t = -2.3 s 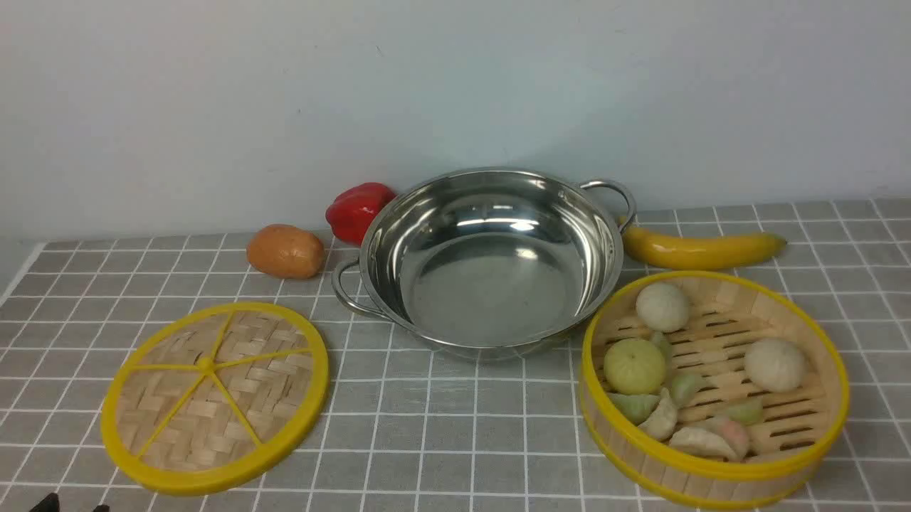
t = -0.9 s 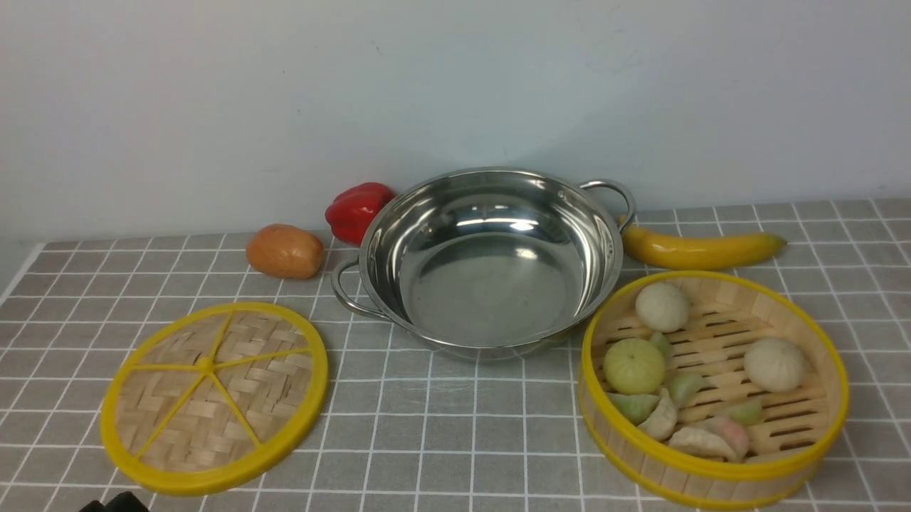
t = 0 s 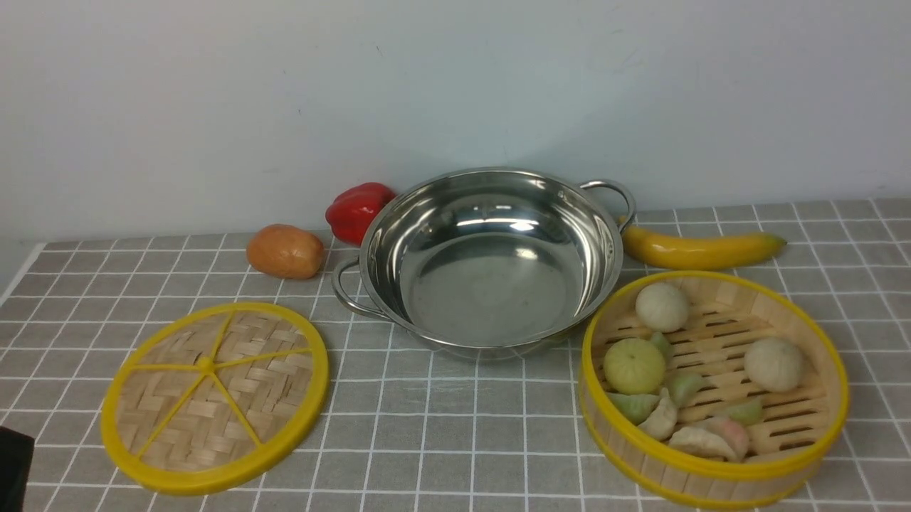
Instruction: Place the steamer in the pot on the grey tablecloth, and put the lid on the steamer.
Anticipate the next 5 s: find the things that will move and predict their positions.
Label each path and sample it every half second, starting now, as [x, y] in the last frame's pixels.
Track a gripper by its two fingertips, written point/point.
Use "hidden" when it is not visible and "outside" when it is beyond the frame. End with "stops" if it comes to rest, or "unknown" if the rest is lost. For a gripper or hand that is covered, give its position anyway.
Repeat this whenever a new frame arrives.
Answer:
bamboo steamer with buns and dumplings: [713, 388] [713, 388] [713, 388] [714, 388] [714, 388] [686, 370] [583, 280] [480, 189] [489, 246] [487, 259] [487, 262]
robot's left gripper: outside/[14, 438] [77, 485]/[98, 474] [91, 493]/[112, 483] [91, 493]/[112, 483] [91, 493]/[112, 483] [91, 493]/[112, 483] [90, 493]/[113, 483] [90, 493]/[113, 483] [90, 493]/[113, 483] [87, 491]/[112, 483] [50, 463]/[80, 458]
robot's right gripper: outside outside [861, 386]/[890, 394] [855, 370]/[884, 377] [825, 403]/[852, 410] [867, 437]/[880, 438] [828, 283]/[840, 283] [582, 164]/[592, 164] [579, 226]/[587, 225] [572, 240]/[584, 240] [547, 231]/[594, 232]

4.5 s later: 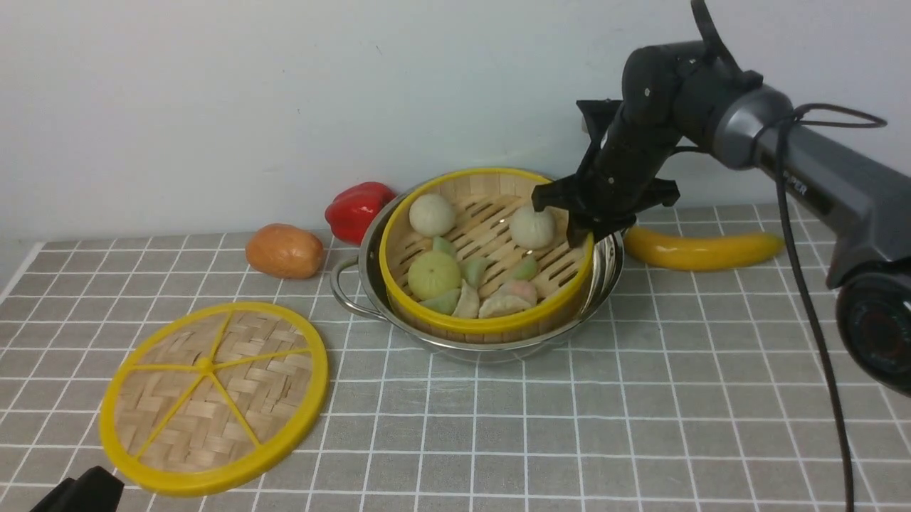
woven bamboo lid with yellow rim: [215, 397] [215, 397] [215, 397] [215, 397] [215, 397] [215, 397] [215, 397] [157, 294] [447, 225] [480, 252] [485, 249]
robot's left gripper: [87, 491]/[112, 483] [50, 463]/[80, 458] [32, 349]/[76, 345] [110, 330]/[147, 332] [178, 312]/[207, 316] [185, 356]/[213, 356] [200, 365]/[214, 365] [144, 263]/[160, 266] [434, 190]/[446, 197] [468, 215]/[479, 222] [478, 209]/[490, 215]
robot's right gripper: [572, 240]/[584, 240] [547, 231]/[594, 232] [596, 22]/[658, 20] outside outside outside outside outside outside outside outside

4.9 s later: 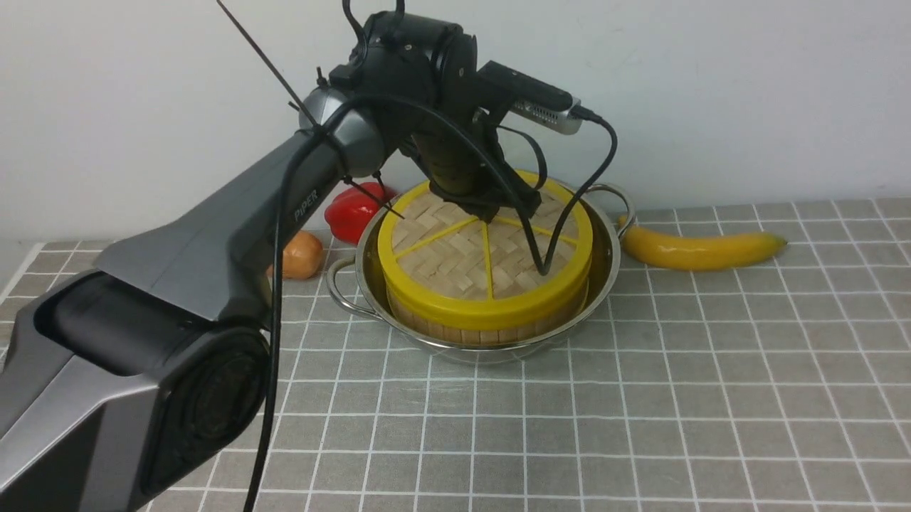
robot's left gripper: [478, 206]/[489, 212] [480, 212]/[491, 218] [465, 207]/[497, 224] [422, 95]/[447, 107] [361, 23]/[361, 23] [204, 280]/[204, 281] [154, 395]/[156, 397] [89, 379]/[94, 383] [14, 487]/[25, 488] outside outside

